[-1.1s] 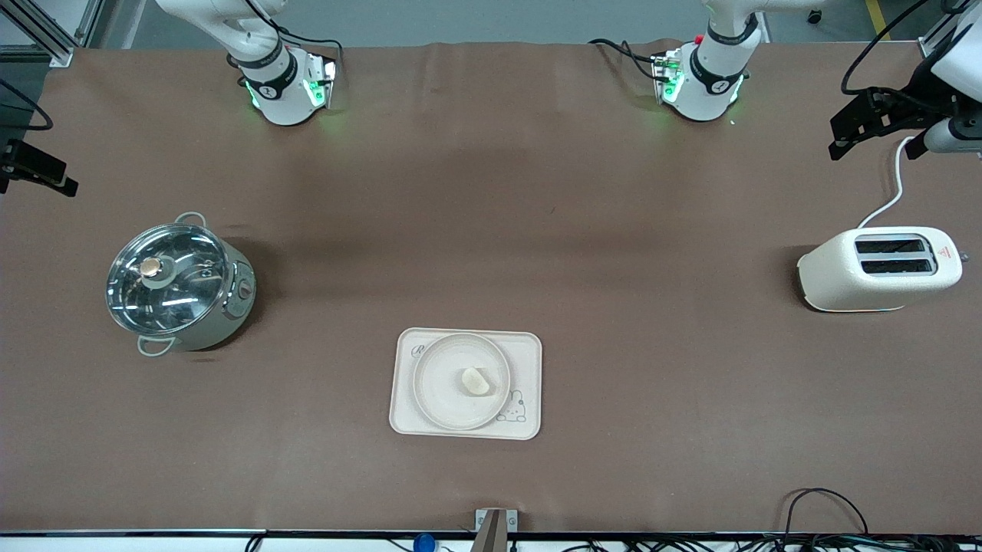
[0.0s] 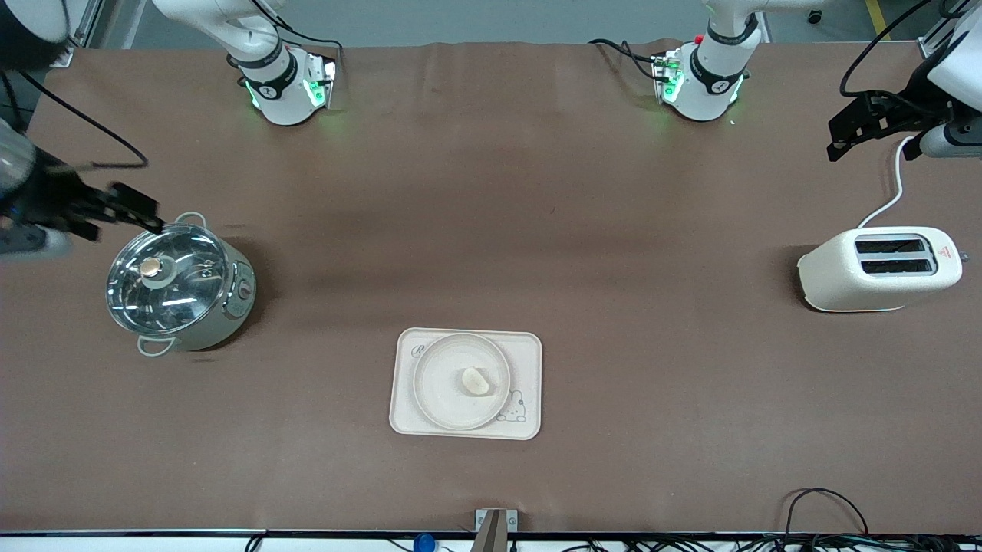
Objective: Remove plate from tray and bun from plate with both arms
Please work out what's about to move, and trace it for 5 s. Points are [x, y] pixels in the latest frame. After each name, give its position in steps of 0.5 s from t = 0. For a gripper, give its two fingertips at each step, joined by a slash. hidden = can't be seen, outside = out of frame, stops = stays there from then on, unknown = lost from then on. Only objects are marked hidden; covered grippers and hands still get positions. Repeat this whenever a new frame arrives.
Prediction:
round cream plate: [462, 380] [462, 380] [462, 380] [462, 380] [462, 380] [464, 373] [468, 355] [473, 336] [475, 305] [475, 270] [474, 264]
small pale bun: [476, 380] [476, 380] [476, 380] [476, 380] [476, 380] [477, 370] [481, 344] [484, 318] [485, 287] [485, 254] [492, 247]
robot's left gripper: [832, 156]/[903, 155] [827, 161]/[896, 160] [827, 161]/[896, 160] [827, 161]/[897, 160] [828, 161]/[898, 160] [828, 161]/[897, 160] [827, 161]/[897, 160] [827, 163]/[896, 161] [820, 165]/[888, 165] [762, 216]/[822, 212] [628, 286]/[675, 272]
robot's right gripper: [102, 236]/[162, 230] [269, 321]/[313, 323] [380, 358]/[417, 365] [407, 384]/[429, 389] [410, 387]/[424, 391] [419, 388]/[423, 389] [419, 389]/[420, 389] [427, 342]/[429, 342] [420, 277]/[422, 277] [429, 262]/[431, 262] [423, 262]/[439, 260]

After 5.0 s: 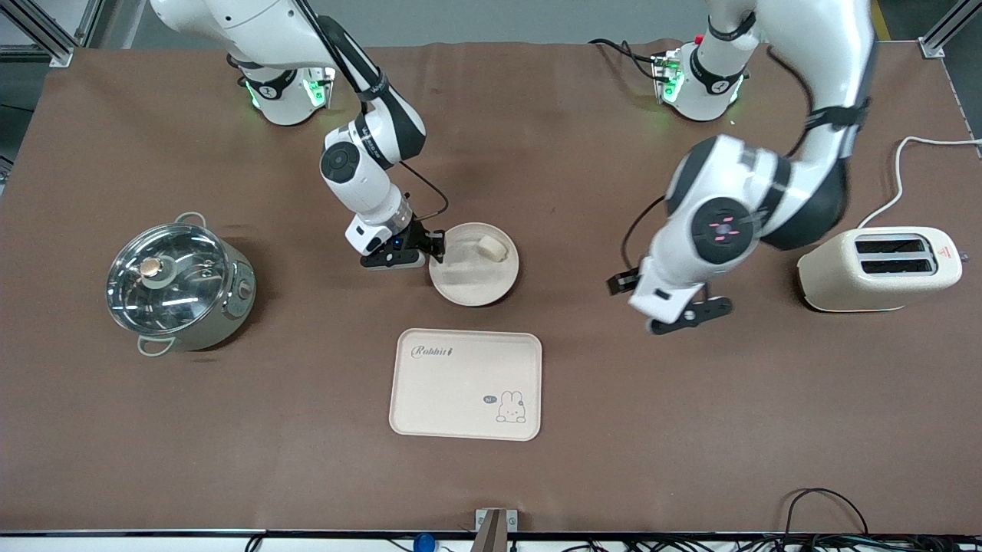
small pale bun: [493, 247] [493, 247] hidden hidden hidden hidden hidden hidden hidden hidden [694, 350]
robot's left gripper: [623, 288]/[670, 273] [531, 293]/[567, 269] [487, 271]/[515, 246] [479, 266]/[502, 243] [480, 265]/[493, 252] [488, 280]/[498, 268] [615, 345]/[625, 329] [692, 361]/[705, 343] [692, 378]/[717, 345] [723, 364]/[765, 335] [777, 273]/[841, 259]
robot's right gripper: [422, 262]/[439, 260] [406, 268]/[444, 267] [267, 270]/[312, 273] [77, 218]/[132, 226] [2, 187]/[65, 197] [14, 182]/[78, 191] [0, 177]/[66, 187] [7, 175]/[73, 183] stops

